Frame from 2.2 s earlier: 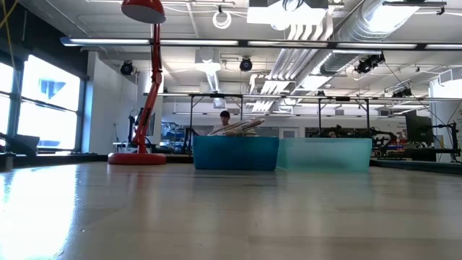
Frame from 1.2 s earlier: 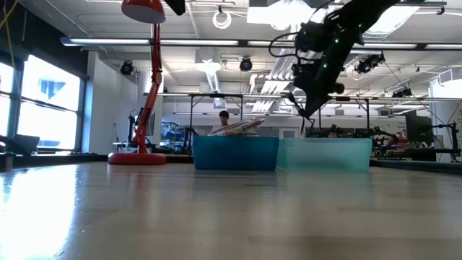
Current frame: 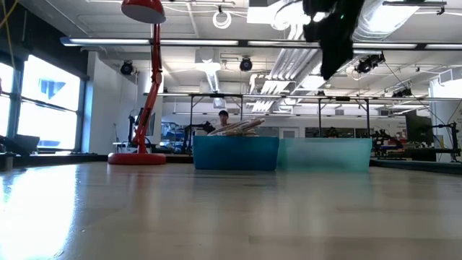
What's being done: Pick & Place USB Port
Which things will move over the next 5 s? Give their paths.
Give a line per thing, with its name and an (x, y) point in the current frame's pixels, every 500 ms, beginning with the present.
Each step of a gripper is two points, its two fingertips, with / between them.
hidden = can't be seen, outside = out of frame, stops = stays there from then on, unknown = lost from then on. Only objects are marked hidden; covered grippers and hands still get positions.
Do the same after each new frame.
robot's left gripper: (175, 4)/(175, 4) outside outside (130, 2)/(130, 2) (134, 34)/(134, 34) (133, 57)/(133, 57) (126, 86)/(126, 86) (125, 87)/(125, 87) (126, 84)/(126, 84) (125, 89)/(125, 89) (124, 88)/(124, 88)
robot's right gripper: (323, 81)/(325, 83) (363, 18)/(363, 18) outside outside (369, 36)/(369, 36) (359, 64)/(359, 64) (357, 78)/(357, 78) (354, 78)/(354, 78) (357, 75)/(357, 75) (363, 63)/(363, 63) (368, 55)/(368, 55)

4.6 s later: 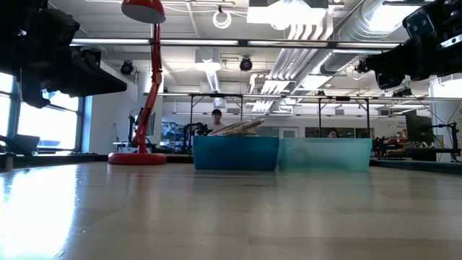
robot's left gripper: (125, 89)/(125, 89) (125, 87)/(125, 87) (124, 86)/(124, 86) (124, 86)/(124, 86) (116, 86)/(116, 86) (89, 56)/(89, 56) (86, 48)/(86, 48) (94, 51)/(94, 51) (93, 48)/(93, 48) stops
robot's right gripper: (365, 63)/(365, 63) (369, 55)/(369, 55) (368, 60)/(368, 60) (368, 64)/(368, 64) stops

